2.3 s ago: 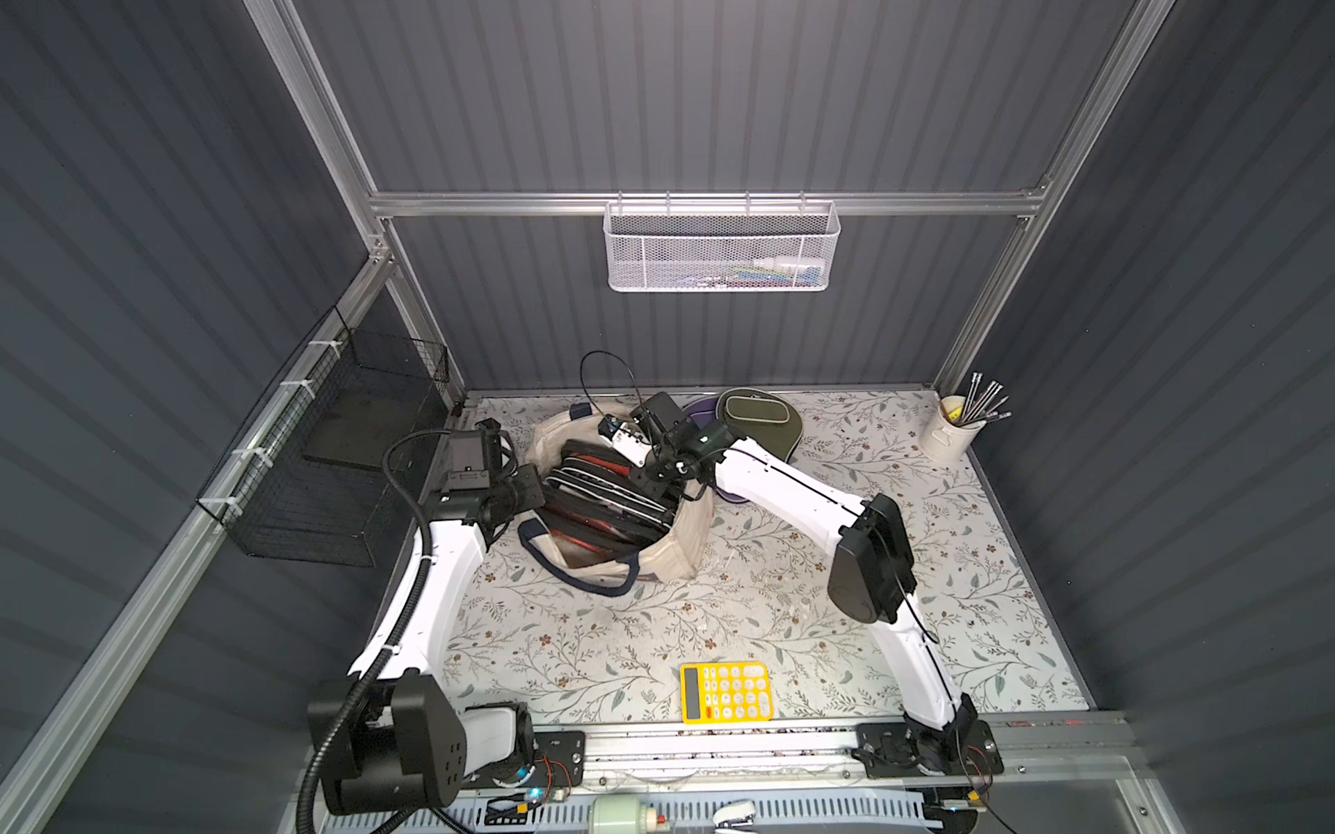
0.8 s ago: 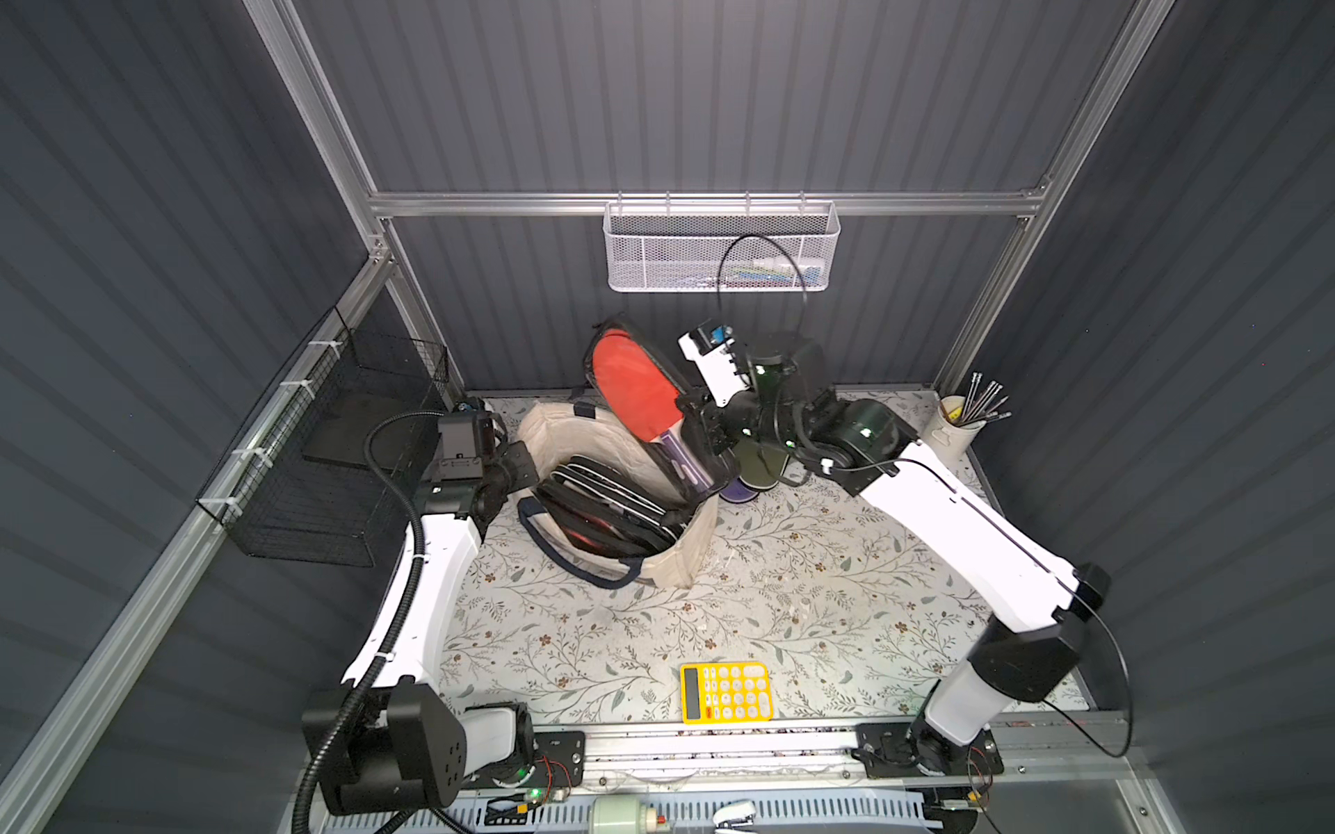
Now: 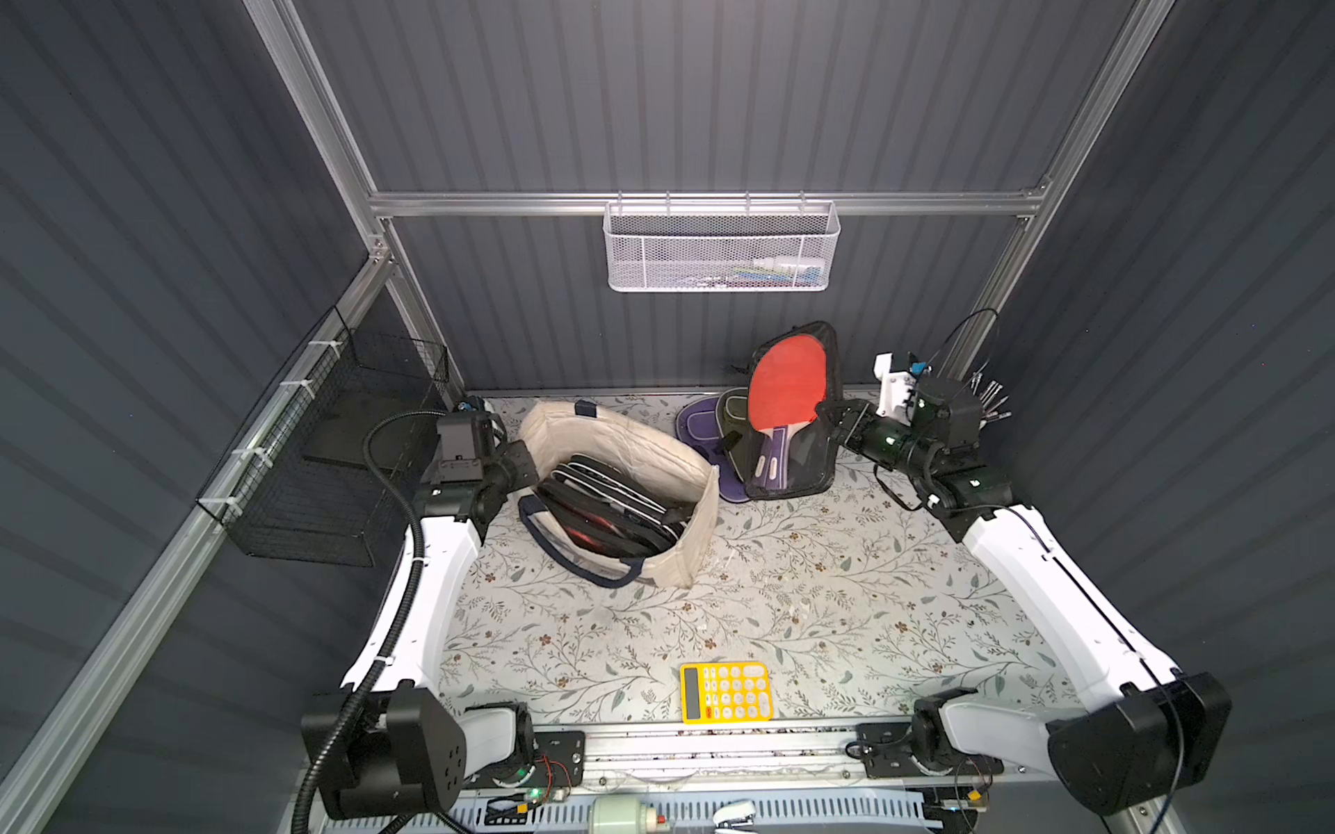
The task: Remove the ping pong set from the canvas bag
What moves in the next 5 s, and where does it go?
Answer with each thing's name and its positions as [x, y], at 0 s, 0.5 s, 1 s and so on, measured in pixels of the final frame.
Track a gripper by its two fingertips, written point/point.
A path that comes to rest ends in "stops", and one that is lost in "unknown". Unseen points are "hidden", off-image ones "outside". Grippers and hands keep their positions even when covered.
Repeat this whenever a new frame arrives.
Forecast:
black mesh case with red paddles: [788, 411] [806, 411] [801, 403] [800, 407] [800, 416] [802, 424] stops
robot's right gripper: [818, 406]/[821, 408] [833, 401]/[834, 404] [824, 391]/[824, 393] [823, 401]/[823, 404] [824, 411]/[825, 413] [825, 424]/[830, 435] [826, 426]/[839, 446] [828, 423]/[853, 454] [813, 385]/[847, 407] [741, 384]/[784, 382] [673, 437]/[716, 410]

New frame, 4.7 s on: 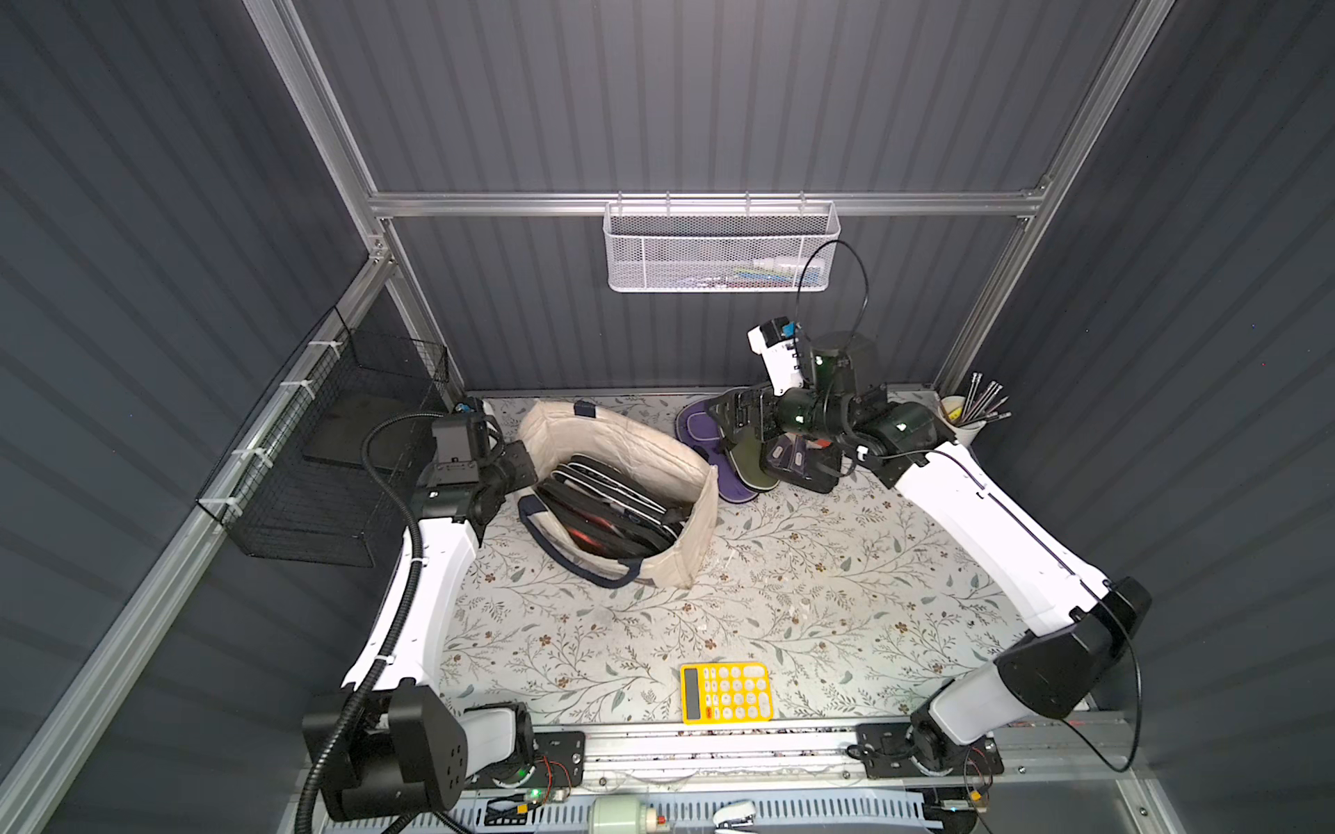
robot's right gripper: [707, 406]/[752, 391] [640, 464]/[680, 430] [608, 495]/[646, 459] [591, 495]/[627, 462] [590, 482]/[623, 455] [597, 490]/[630, 464] [605, 493]/[633, 471] [608, 478]/[635, 460] [607, 473]/[636, 455] [615, 461]/[641, 447] [620, 457]/[645, 443]

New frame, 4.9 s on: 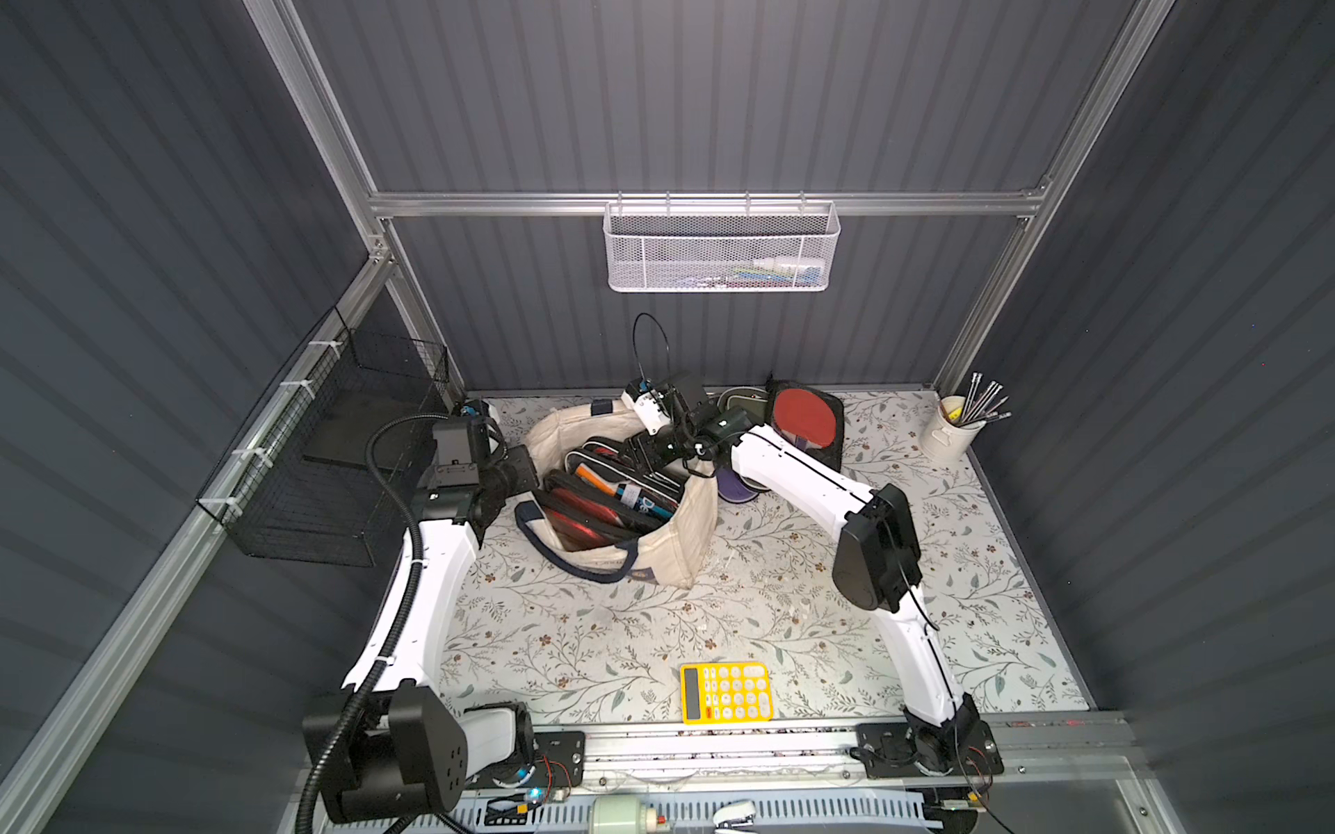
Deerway ping pong set: [624, 480] [624, 480] [624, 480] [624, 481] [624, 486] [626, 474] [639, 449] [672, 411] [760, 396] [821, 395] [839, 410]
robot's right gripper: [619, 457]/[644, 443] [620, 458]/[646, 441] [611, 482]/[635, 464] [617, 480]/[626, 473] [618, 484]/[626, 476] [616, 471]/[625, 463] [615, 433]/[625, 424] [666, 383]/[678, 378] [797, 346]/[804, 351] [856, 369]/[859, 377] [866, 394]/[868, 402]

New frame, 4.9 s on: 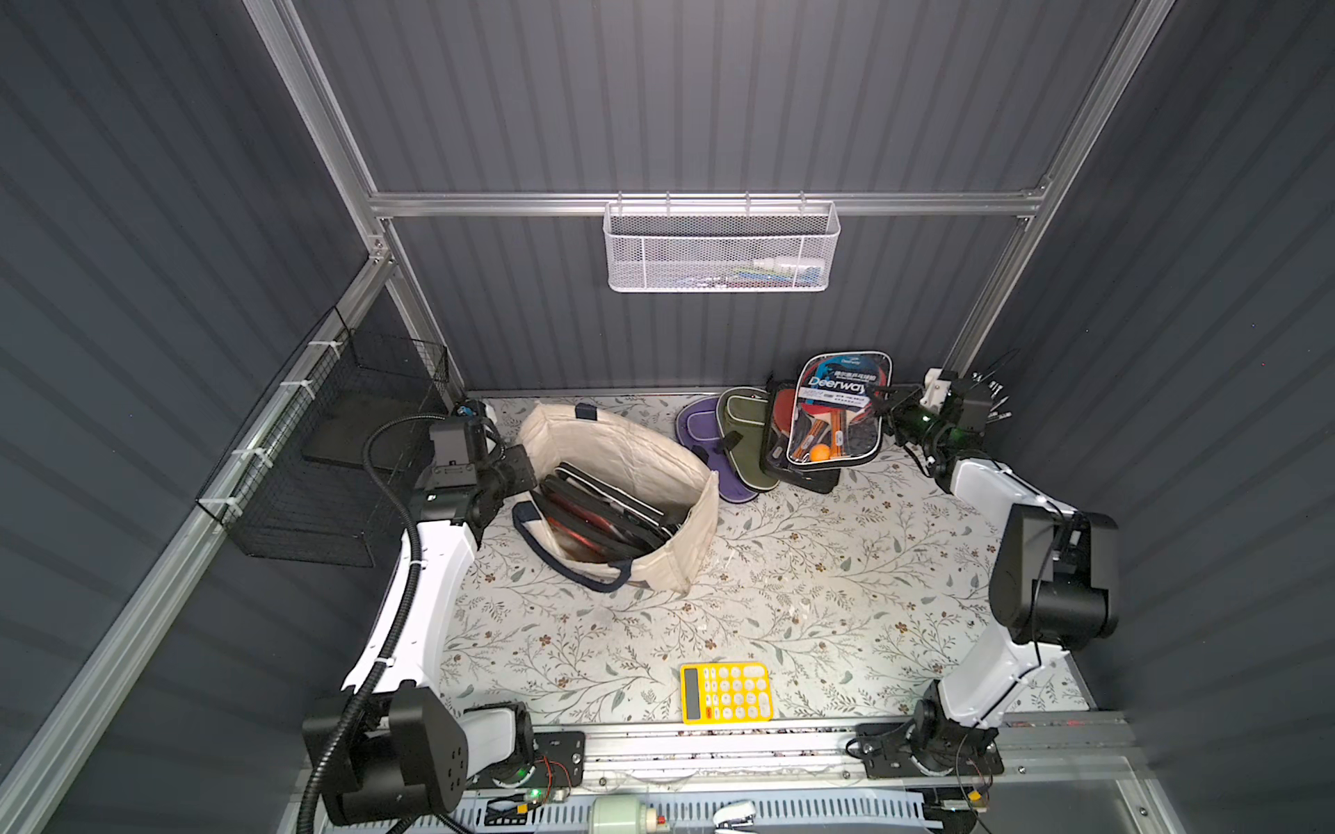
Deerway ping pong set: [839, 409] [841, 419] [844, 427] [850, 428] [853, 432] stops
robot's right gripper: [867, 389]/[869, 397] [864, 403]/[866, 411] [868, 408]/[869, 416] [873, 401]/[877, 422] [870, 405]/[879, 430] [861, 411]/[879, 437] [860, 421]/[887, 451] [871, 398]/[905, 427] [820, 372]/[864, 387] [739, 394]/[785, 383] [653, 449]/[692, 413]

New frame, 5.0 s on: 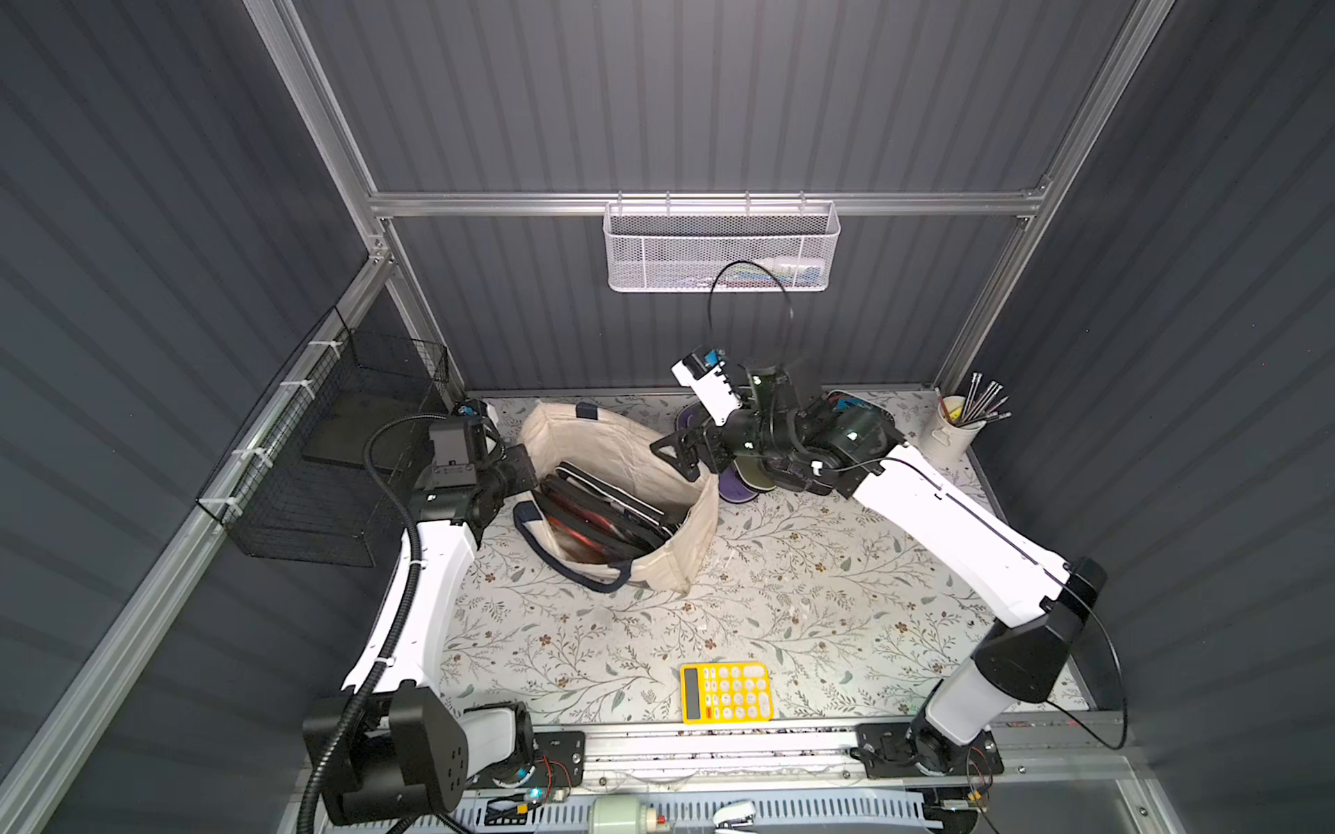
Deerway ping pong set: [613, 502] [613, 502] [613, 502] [614, 502] [615, 501] [616, 498] [621, 487] [625, 476] [644, 457] [716, 440] [774, 455]
robot's right gripper: [653, 449]/[692, 413] [587, 501]/[620, 461] [582, 509]/[611, 478] [595, 488]/[620, 467] [598, 490]/[619, 470] [607, 496]/[617, 484] [607, 494]/[614, 486] [609, 465]/[618, 456] [621, 429]/[631, 420] [705, 380]/[717, 375] [804, 428]/[815, 429]

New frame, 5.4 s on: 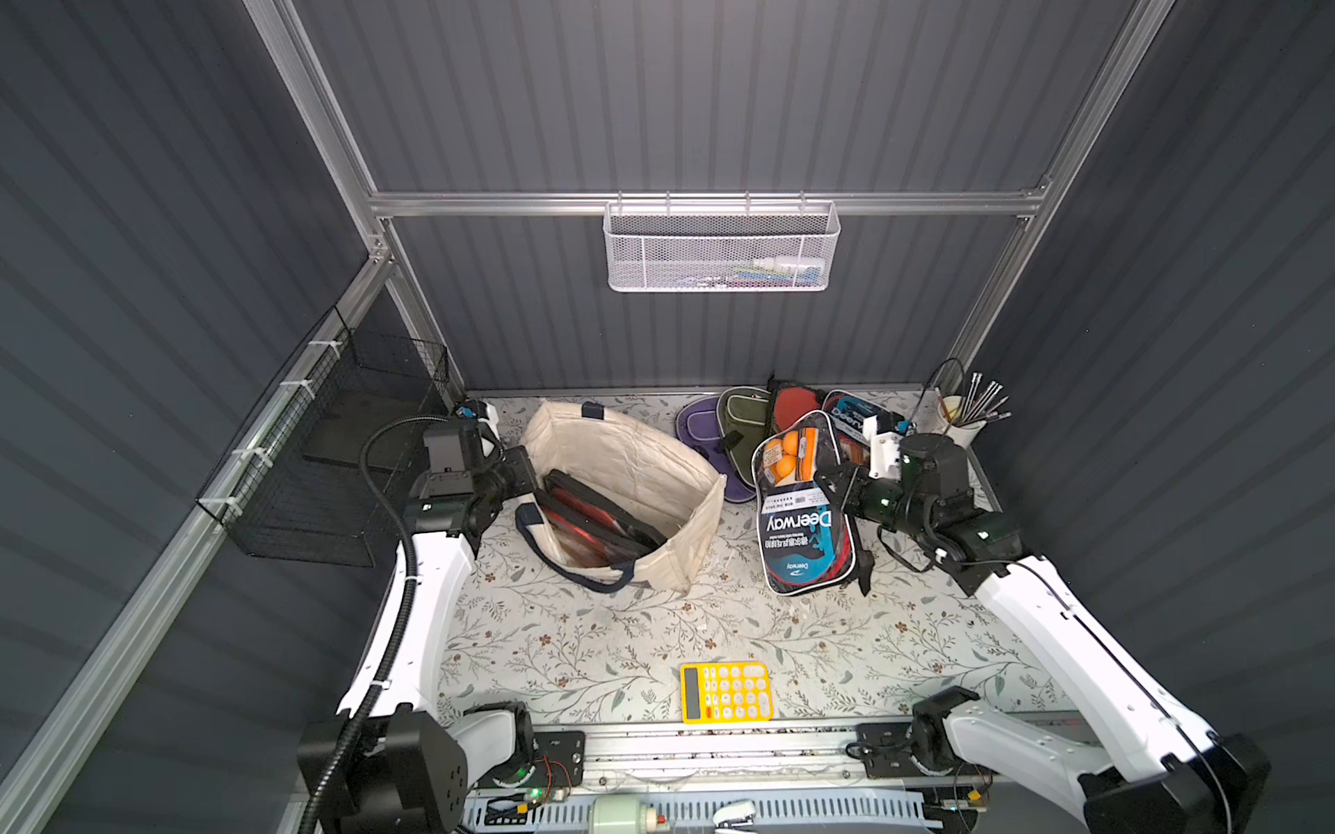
Deerway ping pong set: [803, 507] [784, 529] [773, 539] [769, 546] [766, 553] stops
robot's right gripper: [817, 475]/[827, 478] [796, 499]/[805, 504] [787, 510]/[795, 514] [781, 515]/[788, 519] [782, 524]/[799, 535] [782, 516]/[811, 535] [788, 507]/[824, 526] [745, 468]/[789, 460] [661, 488]/[703, 459] [619, 488]/[658, 457] [605, 497]/[643, 467]

